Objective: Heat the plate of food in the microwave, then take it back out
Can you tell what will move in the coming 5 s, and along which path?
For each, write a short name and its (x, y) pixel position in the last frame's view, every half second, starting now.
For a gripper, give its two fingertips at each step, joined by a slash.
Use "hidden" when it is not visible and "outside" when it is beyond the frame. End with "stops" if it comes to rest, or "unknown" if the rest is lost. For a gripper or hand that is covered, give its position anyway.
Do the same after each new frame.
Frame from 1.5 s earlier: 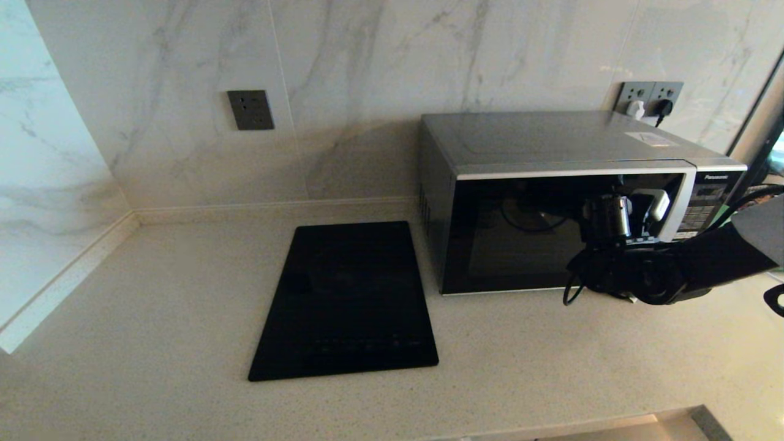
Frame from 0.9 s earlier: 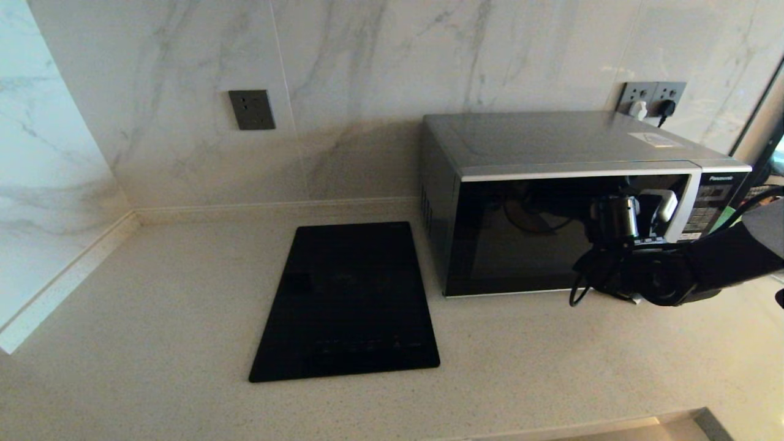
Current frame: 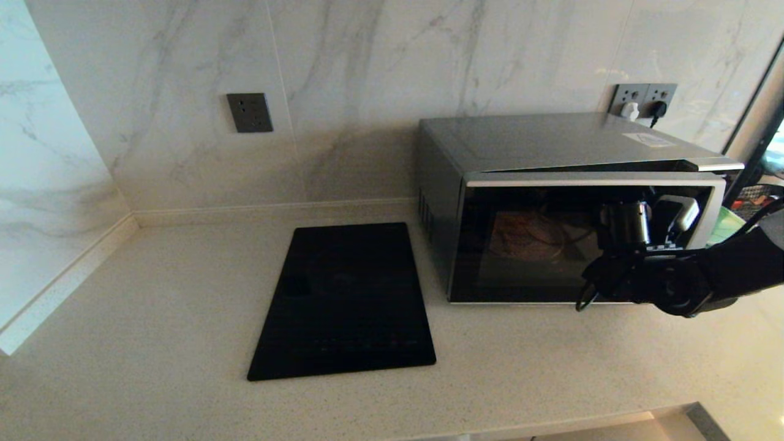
microwave door: (581, 244) (576, 241) (572, 239) (571, 238) (571, 238) (571, 238) (571, 238) (571, 238) (571, 238) (581, 248) (593, 260)
robot's right gripper: (689, 258)/(705, 262) (670, 253)/(672, 253) (671, 243)/(673, 243) outside outside (741, 159)/(743, 159) (708, 143)/(710, 144) (685, 147)/(686, 147) (676, 159)/(677, 160) (679, 169)/(681, 170) (693, 197)/(694, 197)

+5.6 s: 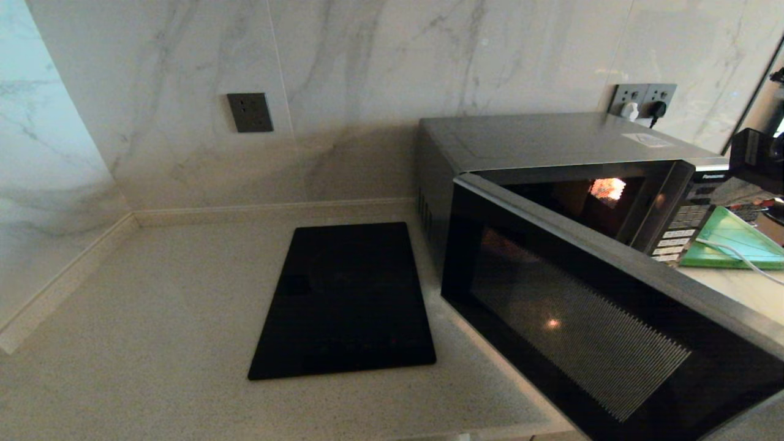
microwave door: (588, 315) (538, 338) (528, 345) (521, 346) (523, 345) (527, 345) (522, 345) (518, 346) stops
robot's right gripper: (712, 203)/(714, 204) (639, 276)/(641, 276) (579, 367)/(581, 367) (577, 371)/(580, 371) (587, 357)/(589, 357) (645, 309)/(647, 310) (675, 261)/(677, 262) (617, 227)/(640, 243) (592, 218)/(624, 253) (573, 230)/(603, 268) (562, 237)/(592, 275)

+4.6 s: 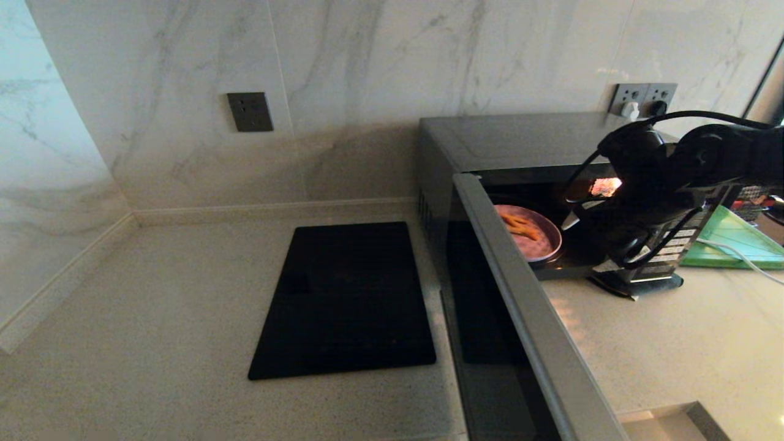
purple plate of fries: (522, 233) (522, 233) (522, 233) (522, 233) (522, 233) (522, 233) (525, 235) (528, 237) (532, 241) (537, 243) (550, 251)
robot's right gripper: (570, 231)/(601, 269) (560, 238)/(590, 276) (547, 247)/(579, 284) (544, 255)/(576, 291) (543, 259)/(575, 295) (545, 260)/(578, 296) (551, 264)/(575, 291) (562, 277)/(563, 278) (565, 273)/(566, 274) (576, 266)/(577, 267) (595, 264)/(596, 265)

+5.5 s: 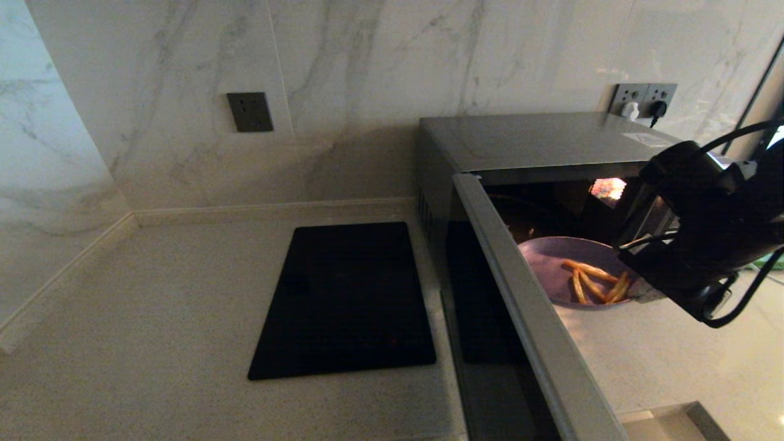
purple plate of fries: (575, 272) (658, 321) (774, 328) (781, 352) stops
robot's right gripper: (636, 296)/(637, 297) (740, 357)/(742, 359) outside outside outside outside outside (783, 196)/outside outside (743, 196)/(745, 196) (636, 301)/(638, 300)

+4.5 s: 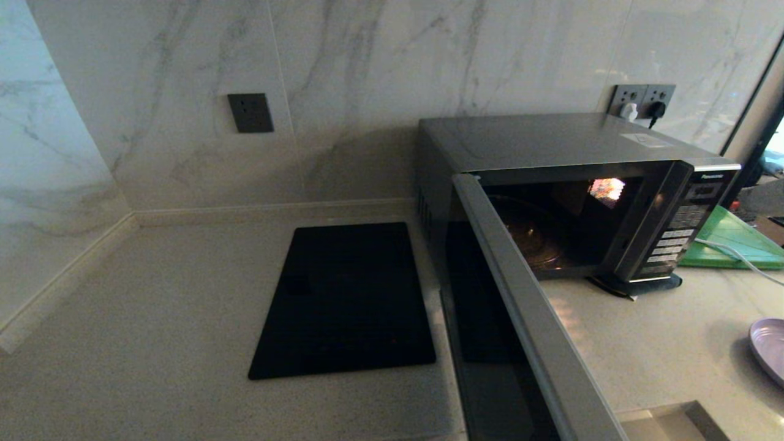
microwave door: (516, 347) (516, 347) (516, 347) (516, 347) (548, 339) (585, 318) (597, 304) (603, 289) (601, 278) (589, 262) (578, 246)
robot's right gripper: (737, 200)/(739, 200) (627, 307)/(629, 306) (538, 342)/(541, 340) (520, 357)/(522, 355) (536, 335)/(538, 334) (587, 310)/(589, 309) (620, 284)/(623, 284) (661, 266)/(663, 266) (673, 252)/(676, 253) (670, 234)/(672, 234) (667, 202)/(669, 202)

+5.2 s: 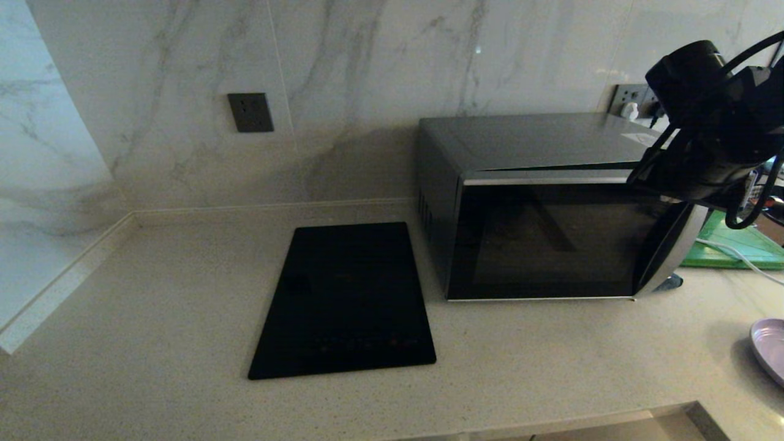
robot's right gripper: (667, 200)/(669, 200) (659, 195)/(660, 196) (652, 188)/(653, 189) (646, 190)/(647, 190) (636, 190)/(637, 190) (633, 189)/(635, 190) (644, 185)/(645, 186) (744, 212)/(747, 213) outside outside outside

